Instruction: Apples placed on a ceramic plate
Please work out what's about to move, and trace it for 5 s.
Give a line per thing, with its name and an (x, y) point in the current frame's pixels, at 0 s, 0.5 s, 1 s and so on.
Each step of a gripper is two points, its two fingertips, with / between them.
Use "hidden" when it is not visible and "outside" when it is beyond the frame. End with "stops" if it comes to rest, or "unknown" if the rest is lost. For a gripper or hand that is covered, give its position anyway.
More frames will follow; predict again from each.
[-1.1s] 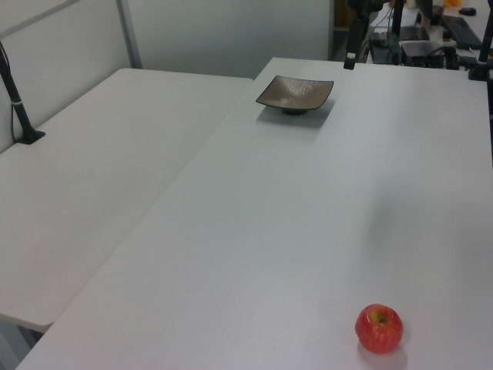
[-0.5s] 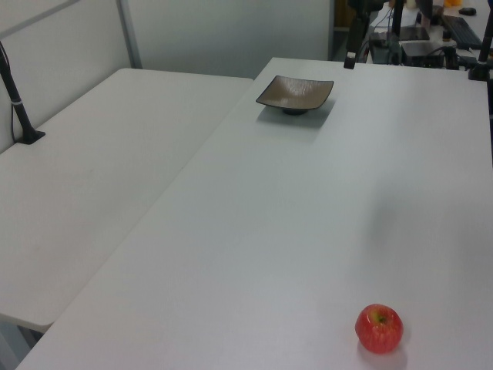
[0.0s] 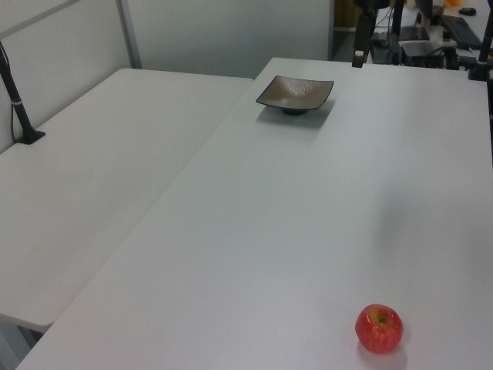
red apple: (379, 328) (379, 328) (379, 328) (379, 328) (379, 328) (379, 328) (379, 328) (379, 328) (380, 331) (358, 283) (352, 180)
gripper: (362, 56)/(358, 67) (367, 67)/(366, 81) (377, 97)/(384, 115) (389, 159)/(408, 184) (375, 229)/(393, 262) (371, 278)/(391, 314) (374, 292)/(398, 331) (375, 311)/(400, 350) (372, 323)/(392, 354) (355, 285)/(369, 314) (352, 176)/(357, 198)

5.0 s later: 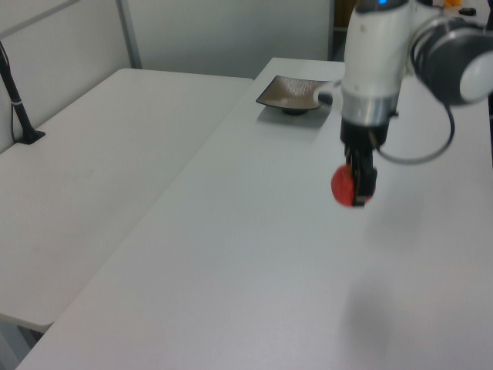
red apple: (352, 185) (354, 98) (340, 74) (311, 72) (297, 85) (300, 84) (301, 84) (300, 93) stops
gripper: (352, 181)/(357, 204) (356, 98)/(356, 113) (343, 75)/(343, 88) (315, 72)/(310, 85) (301, 84)/(294, 98) (304, 83)/(297, 96) (308, 80)/(298, 94) (309, 80)/(298, 96) (316, 52)/(305, 67) (359, 21)/(344, 33) (392, 22)/(380, 35)

